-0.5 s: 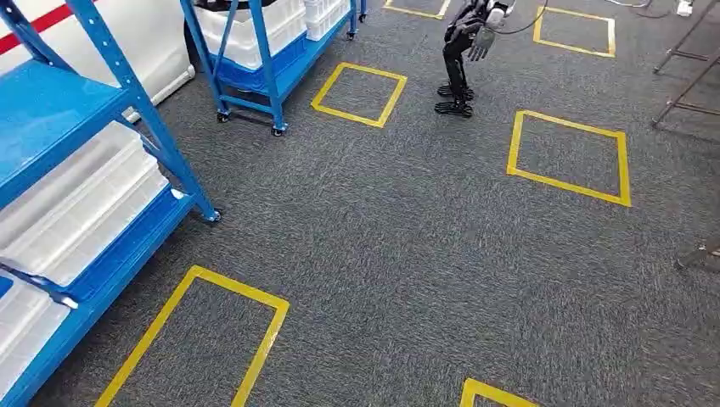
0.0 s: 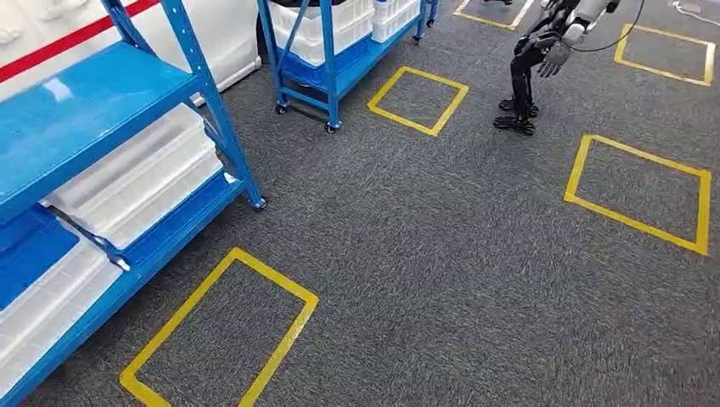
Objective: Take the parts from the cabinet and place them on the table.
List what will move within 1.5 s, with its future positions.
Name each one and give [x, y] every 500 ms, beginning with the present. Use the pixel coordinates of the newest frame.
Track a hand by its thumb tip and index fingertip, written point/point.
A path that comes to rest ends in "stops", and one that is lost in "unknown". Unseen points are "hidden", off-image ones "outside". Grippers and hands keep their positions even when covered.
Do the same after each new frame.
five-fingered robot hand: [537, 45]/[538, 72] [617, 70]/[614, 100] outside outside

